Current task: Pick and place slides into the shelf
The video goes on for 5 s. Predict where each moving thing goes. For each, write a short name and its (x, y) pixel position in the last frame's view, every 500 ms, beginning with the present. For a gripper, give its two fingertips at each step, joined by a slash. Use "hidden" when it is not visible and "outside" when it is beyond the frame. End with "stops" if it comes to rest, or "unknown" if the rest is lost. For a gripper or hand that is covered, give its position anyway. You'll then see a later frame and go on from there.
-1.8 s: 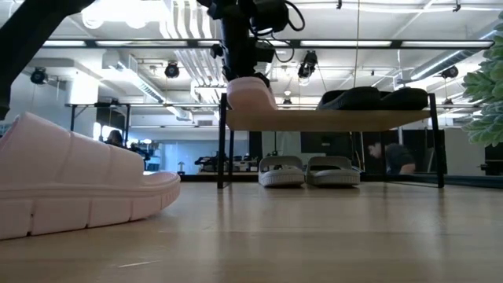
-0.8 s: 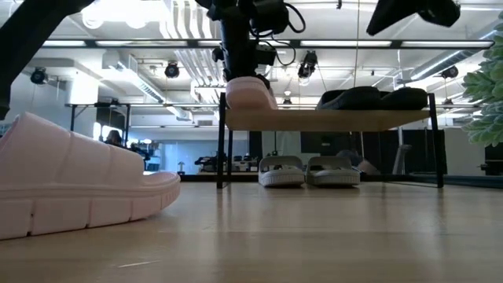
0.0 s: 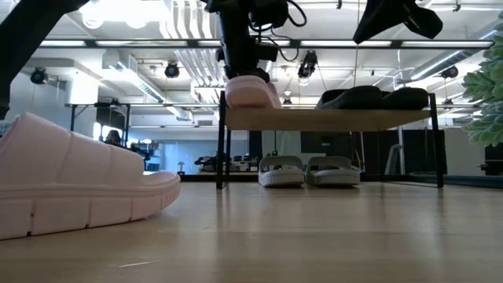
robot's left gripper: (247, 102)/(247, 102) (246, 97)/(247, 97) (239, 101)/(239, 101) (241, 105)/(245, 108) (240, 100)/(247, 106) (238, 93)/(244, 100) (236, 91)/(242, 98) (239, 94)/(245, 100) (241, 86)/(247, 93) (241, 68)/(247, 75) (223, 37)/(230, 41)

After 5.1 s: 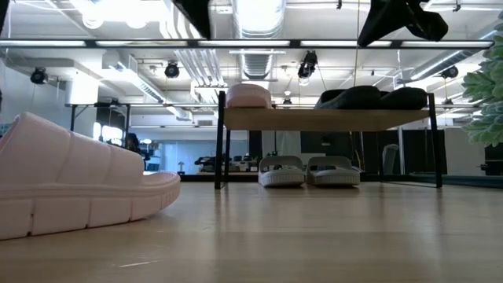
robot's left gripper: (209, 37)/(214, 40) (155, 26)/(156, 16) (111, 41)/(111, 23) (95, 83)/(96, 69) (108, 82)/(109, 66) (106, 86)/(107, 72) (107, 87)/(106, 74) (107, 87)/(106, 75) (107, 88)/(106, 75) (104, 87)/(102, 74) (82, 79)/(74, 60)
robot's right gripper: (360, 46)/(360, 46) (363, 45)/(363, 45) (363, 38)/(363, 38) (318, 34)/(318, 34) (263, 67)/(263, 67) (243, 74)/(243, 74) (245, 81)/(245, 81) (244, 79)/(244, 79) (248, 94)/(248, 94) (236, 66)/(236, 66) (236, 28)/(236, 28)

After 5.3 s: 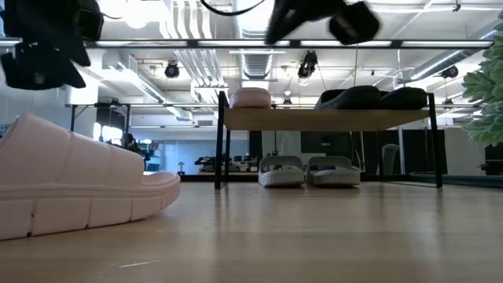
pink slide: (72, 182) (72, 182) (72, 182) (89, 184) (117, 179) (201, 174) (234, 179) (241, 179) (250, 179) (257, 179) (263, 179)
robot's left gripper: (83, 83)/(86, 65) (14, 125)/(43, 93) outside/(32, 58) (92, 158)/(131, 121) (160, 145)/(161, 144) (240, 143)/(241, 141) (266, 166)/(281, 150) (253, 135)/(271, 114) (172, 149)/(184, 147) (174, 168)/(182, 168) (181, 174)/(188, 169)
robot's right gripper: (268, 43)/(268, 43) (362, 60)/(379, 68) (404, 69)/(422, 71) (402, 65)/(419, 68) (397, 62)/(414, 65) (401, 60)/(419, 63) (400, 59)/(418, 62) (396, 53)/(414, 60) (369, 38)/(390, 52) (332, 20)/(354, 39) (330, 36)/(345, 48)

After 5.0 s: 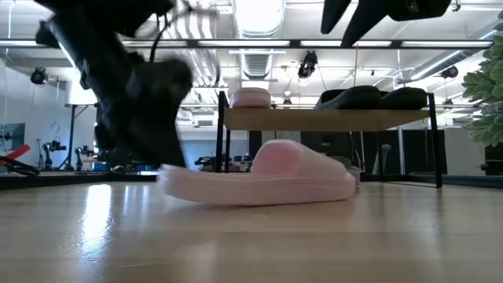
pink slide: (263, 179) (265, 180) (266, 180) (275, 179) (282, 178) (284, 178) (284, 178) (284, 178) (287, 178) (293, 176) (299, 168)
robot's left gripper: (176, 181)/(184, 176) (179, 129)/(182, 117) (170, 168)/(172, 166) (195, 197)/(198, 195) (235, 165)/(239, 158) (201, 152)/(204, 148) (151, 171)/(152, 159) (121, 115)/(117, 99) (117, 112)/(113, 97) (114, 119)/(109, 104) (114, 119)/(108, 104)
robot's right gripper: (329, 35)/(344, 47) (351, 61)/(361, 70) (333, 64)/(336, 71) (313, 66)/(320, 74) (303, 70)/(313, 76) (300, 56)/(312, 63) (305, 65)/(310, 71) (304, 128)/(307, 121) (291, 139)/(302, 130) (295, 160)/(304, 149) (299, 164)/(306, 152)

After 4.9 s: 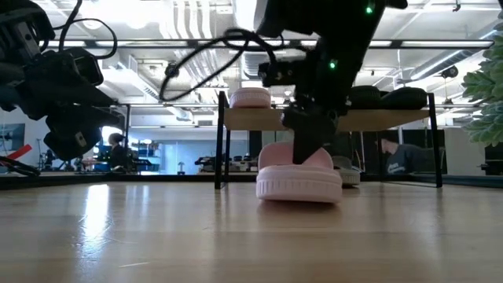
pink slide: (299, 175) (303, 122) (307, 70) (270, 11) (282, 24) (295, 68) (299, 85) (299, 93) (295, 97) stops
robot's left gripper: (114, 119)/(109, 104) (114, 119)/(108, 104) (114, 119)/(109, 104) (115, 116)/(110, 100) (129, 89)/(125, 72) (135, 89)/(132, 73) (137, 90)/(134, 74) (137, 94)/(134, 78) stops
robot's right gripper: (296, 161)/(303, 149) (307, 166)/(309, 163) (298, 118)/(298, 118) outside (293, 26)/(293, 26) (294, 68)/(294, 68) (298, 82)/(298, 82) (294, 94)/(294, 94) (296, 105)/(296, 104) (297, 103)/(297, 102) (300, 106)/(302, 101)

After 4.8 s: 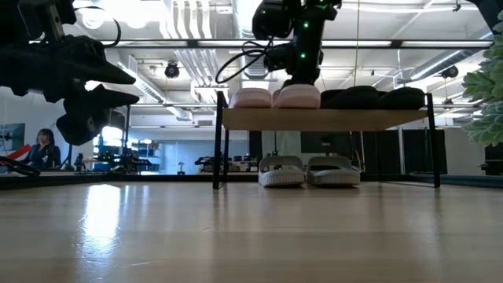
robot's left gripper: (136, 95)/(134, 80) (136, 95)/(134, 80) (137, 95)/(134, 79) (142, 42)/(137, 24) outside outside (111, 10)/outside (118, 48)/(114, 37) (115, 59)/(111, 48) (113, 95)/(109, 85) (115, 101)/(111, 91)
robot's right gripper: (298, 105)/(299, 103) (300, 95)/(303, 90) (306, 53)/(312, 55) outside outside outside (393, 4)/(386, 15) (409, 23)/(402, 32) (412, 34)/(405, 42) (412, 41)/(406, 49) (412, 41)/(406, 49)

